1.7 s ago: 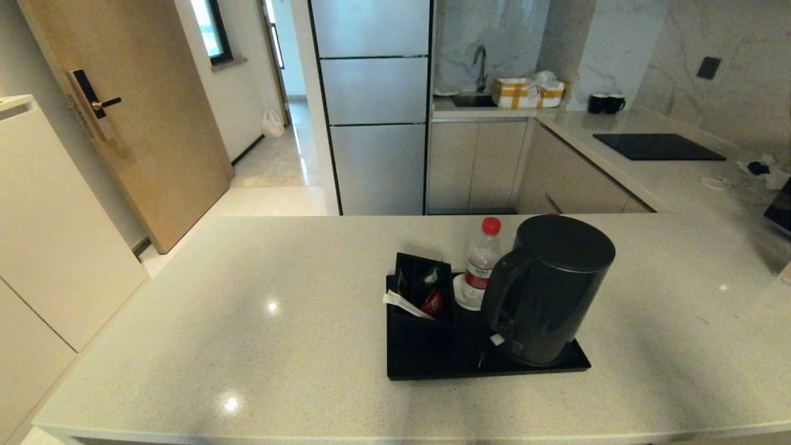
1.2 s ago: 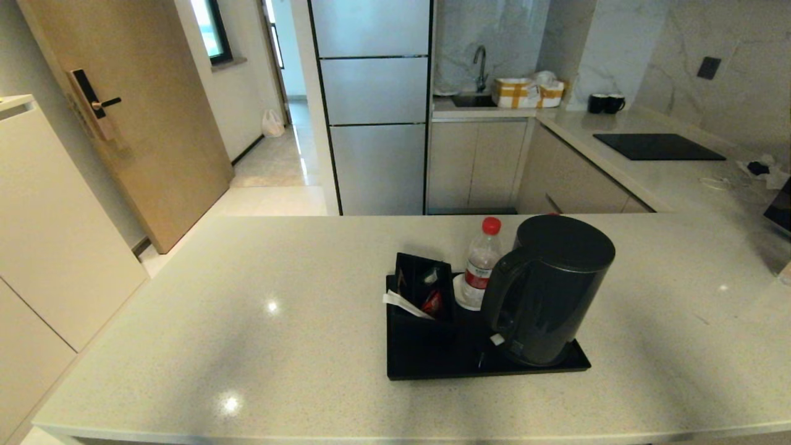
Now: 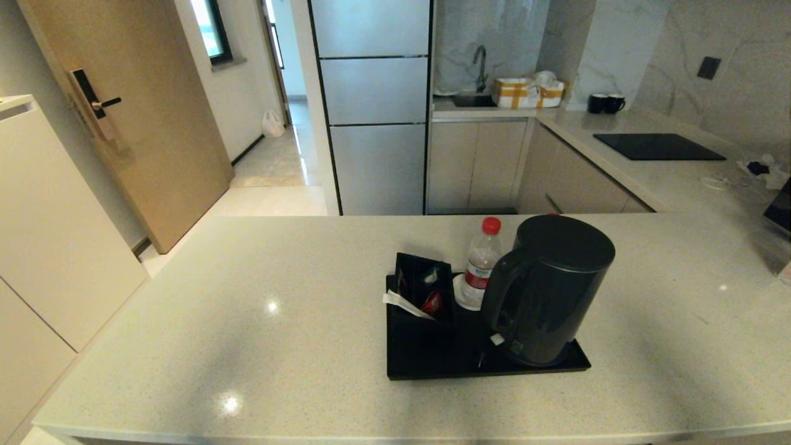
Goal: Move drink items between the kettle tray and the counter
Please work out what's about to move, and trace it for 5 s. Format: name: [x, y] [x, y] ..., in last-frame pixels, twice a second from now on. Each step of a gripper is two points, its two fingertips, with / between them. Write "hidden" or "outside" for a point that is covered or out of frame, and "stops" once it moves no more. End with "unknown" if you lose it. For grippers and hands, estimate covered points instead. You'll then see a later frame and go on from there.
robot's right gripper: outside outside outside outside outside outside outside outside outside [650, 439]/[650, 438] [552, 351]/[553, 350]

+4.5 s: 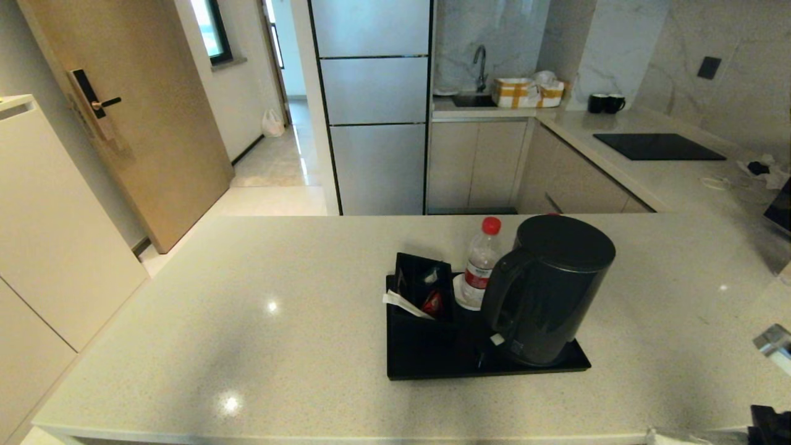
black electric kettle: [549, 289] [549, 289] [549, 289] [549, 289] [549, 289] [549, 289] [549, 289] [550, 289] [560, 289] [581, 288] [622, 290]
robot's right gripper: [644, 436]/[644, 434] [548, 345]/[549, 344] [516, 340]/[533, 326] [486, 345]/[519, 321] [469, 318]/[513, 301] [450, 319]/[499, 303] [449, 309]/[499, 297] [470, 304]/[485, 301] [477, 308]/[489, 305] [499, 308]/[511, 304] [515, 309]/[527, 304]

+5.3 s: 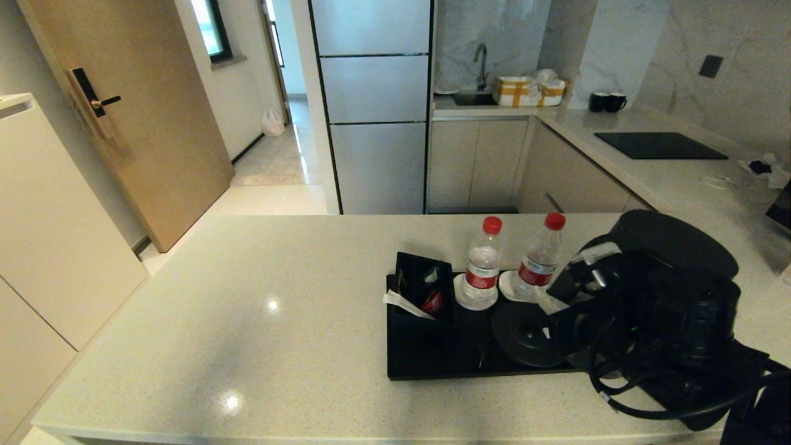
black electric kettle: [650, 292] [689, 297] [728, 302] [759, 307] stops
robot's right gripper: [539, 291]/[552, 286] [636, 250]/[651, 247] [704, 262]/[721, 262] [702, 273]/[717, 274] [693, 280]/[707, 281] [677, 285]/[721, 287] [675, 286]/[736, 289] [689, 280]/[765, 284] [725, 286]/[762, 279] outside outside

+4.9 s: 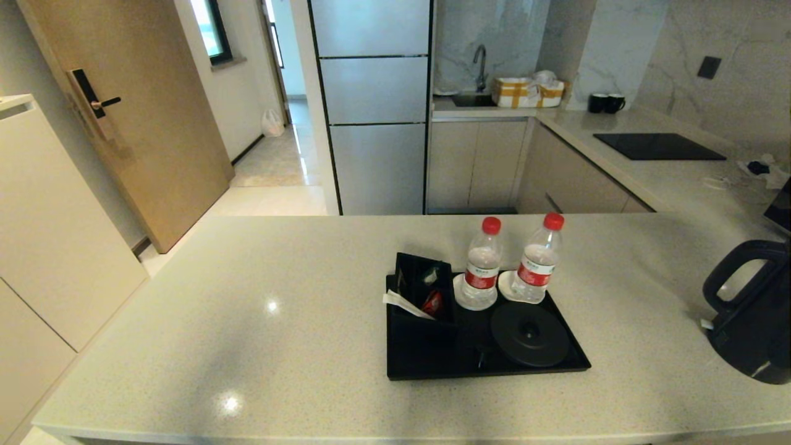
robot's right gripper: outside outside outside [726, 355]/[727, 355] [589, 294]/[590, 293] [550, 279]/[552, 279] [514, 280]/[540, 277] [479, 265]/[518, 261] [472, 251]/[516, 248] [468, 249]/[513, 246] [460, 250]/[505, 246]

